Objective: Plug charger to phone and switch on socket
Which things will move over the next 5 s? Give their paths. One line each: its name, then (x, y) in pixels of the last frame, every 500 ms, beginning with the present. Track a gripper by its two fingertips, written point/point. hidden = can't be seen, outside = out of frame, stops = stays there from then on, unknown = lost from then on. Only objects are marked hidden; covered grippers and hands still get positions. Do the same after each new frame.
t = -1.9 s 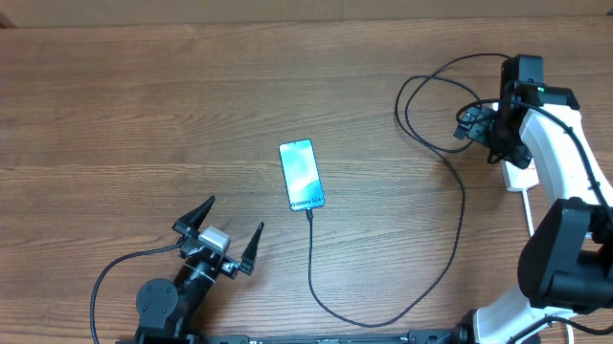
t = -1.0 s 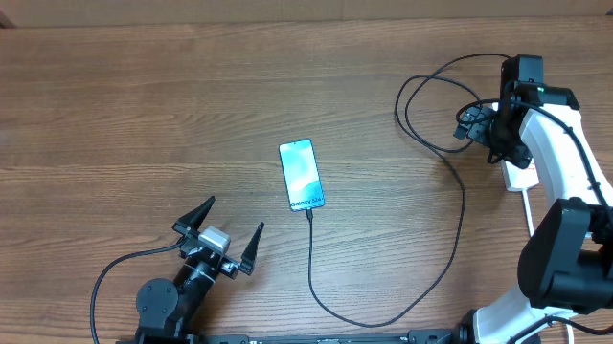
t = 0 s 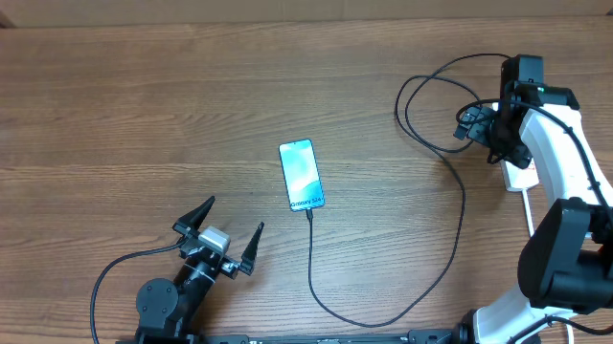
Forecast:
robot's right gripper: (465, 136)/(508, 156) (454, 122)/(500, 141) (426, 110)/(477, 123) (423, 112)/(473, 124) (416, 164)/(464, 174) (394, 172)/(442, 176) (372, 169)/(419, 169) (368, 158)/(415, 158) (366, 152)/(413, 152) (372, 161)/(418, 162) (382, 181)/(426, 180)

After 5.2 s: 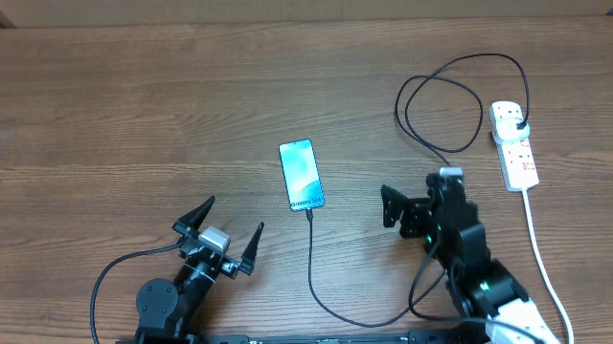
robot's right gripper: (387, 189)/(431, 188) (404, 195)/(447, 196) (408, 193)/(450, 193) (416, 190)/(459, 189) (422, 195)/(465, 193) (423, 196)/(472, 191) stops

